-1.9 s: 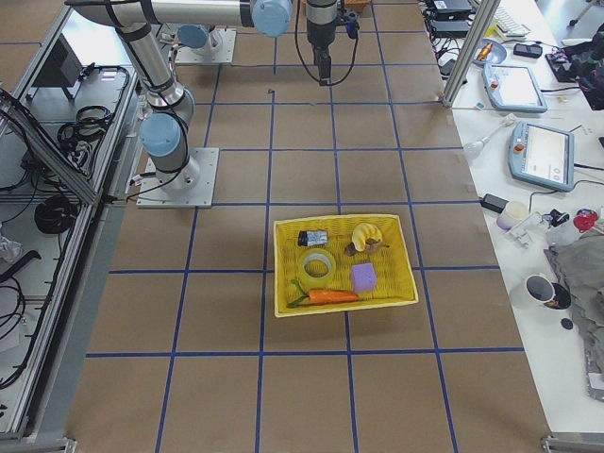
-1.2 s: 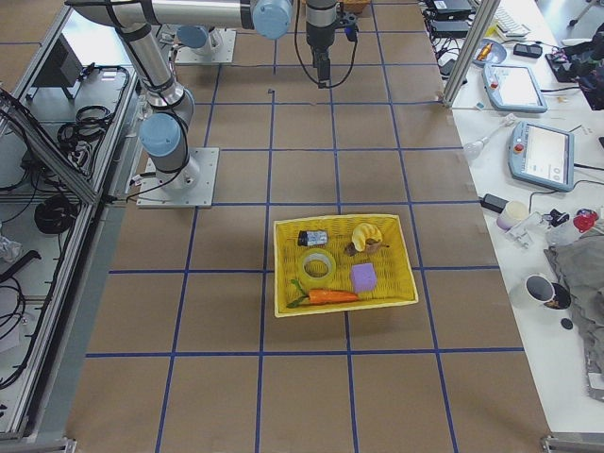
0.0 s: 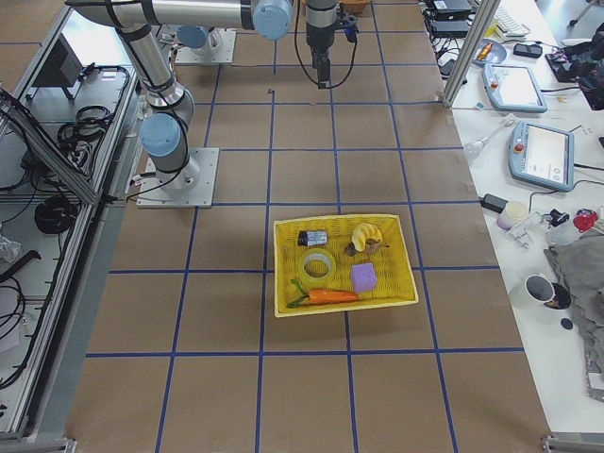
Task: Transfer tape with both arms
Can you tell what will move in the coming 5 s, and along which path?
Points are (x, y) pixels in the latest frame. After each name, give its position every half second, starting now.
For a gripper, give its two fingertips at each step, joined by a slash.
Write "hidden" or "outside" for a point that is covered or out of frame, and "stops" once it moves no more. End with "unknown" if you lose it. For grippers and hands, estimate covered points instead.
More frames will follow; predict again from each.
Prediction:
yellow tape roll: (316, 268) (316, 268) (316, 268) (316, 268) (316, 268) (316, 268) (316, 268) (316, 268) (316, 271) (315, 276) (321, 250)
robot's right gripper: (317, 68)/(322, 87) (317, 68)/(322, 87) (317, 69)/(322, 88) (316, 70)/(321, 89) (323, 85)/(328, 106) (333, 141)/(345, 163) (330, 214)/(344, 239) (311, 239)/(322, 264) (303, 249)/(313, 274) (304, 255)/(310, 271) (305, 259)/(308, 265)

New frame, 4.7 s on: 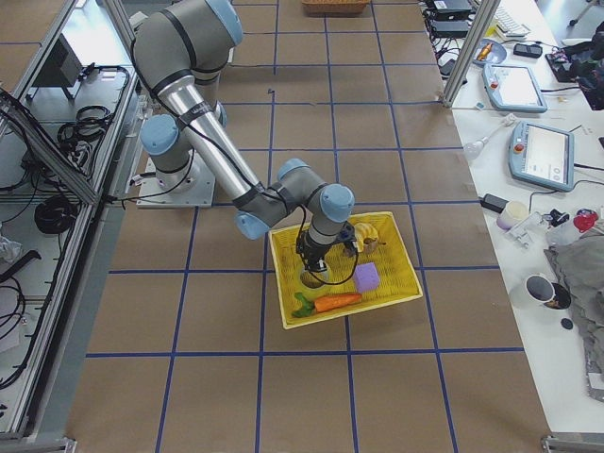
yellow tape roll: (314, 278) (326, 233) (337, 187) (345, 148) (343, 126) (341, 103) (341, 98) stops
robot's left gripper: outside outside outside outside outside outside outside outside (341, 4)/(345, 14) (343, 56)/(346, 68) (339, 80)/(341, 91)
robot's right gripper: (305, 261)/(308, 269) (306, 250)/(308, 256) (326, 203)/(328, 209) (348, 125)/(348, 129) (353, 88)/(352, 92) (348, 87)/(346, 91) (348, 82)/(344, 88) (359, 72)/(352, 89) (357, 80)/(356, 100) (336, 81)/(336, 101) (328, 74)/(327, 93)

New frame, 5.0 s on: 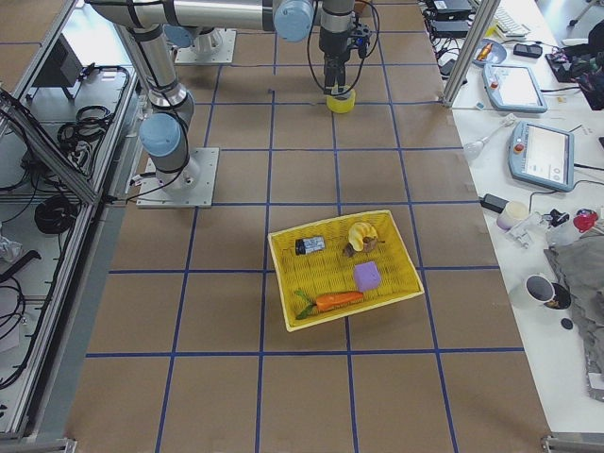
yellow tape roll: (341, 98) (343, 88) (345, 78) hidden hidden hidden hidden hidden hidden hidden hidden
robot's left gripper: (340, 79)/(342, 90) (338, 88)/(339, 93) (344, 67)/(345, 70) (350, 19)/(351, 22) outside outside outside outside outside outside outside

